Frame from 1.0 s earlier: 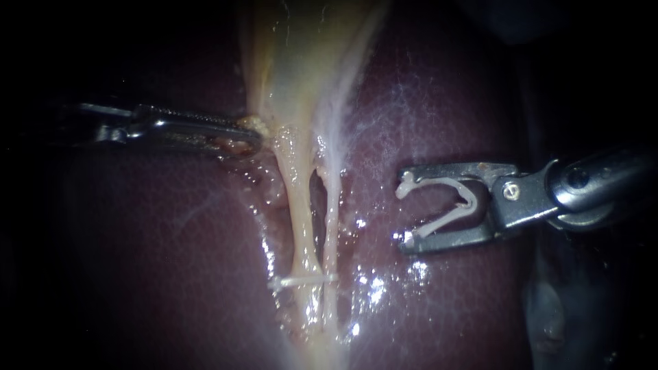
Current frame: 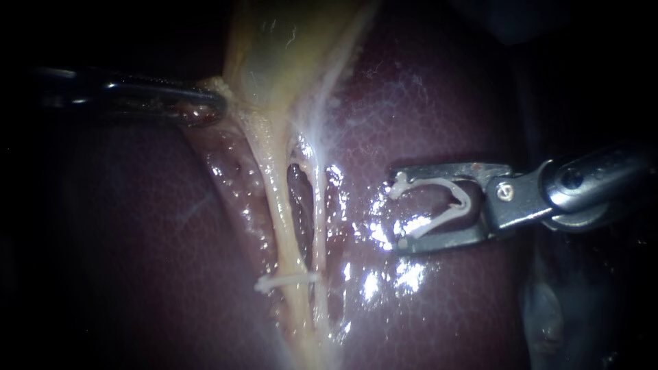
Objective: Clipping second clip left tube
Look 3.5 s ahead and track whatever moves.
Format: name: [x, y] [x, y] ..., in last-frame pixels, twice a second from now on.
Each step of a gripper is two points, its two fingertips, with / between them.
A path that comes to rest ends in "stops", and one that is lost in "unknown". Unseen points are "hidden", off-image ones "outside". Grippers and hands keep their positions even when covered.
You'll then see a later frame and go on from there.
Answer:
white surgical clip: [433, 206] [406, 213] [356, 237] [340, 249] [329, 251] [303, 257] [282, 262] [272, 262]
right gripper: [392, 176]/[394, 249] [368, 183]/[369, 255] [324, 211]/[314, 277] [311, 226]/[301, 284] [300, 232]/[293, 286] [272, 241]/[268, 293] [251, 245]/[245, 298] [242, 246]/[234, 298]

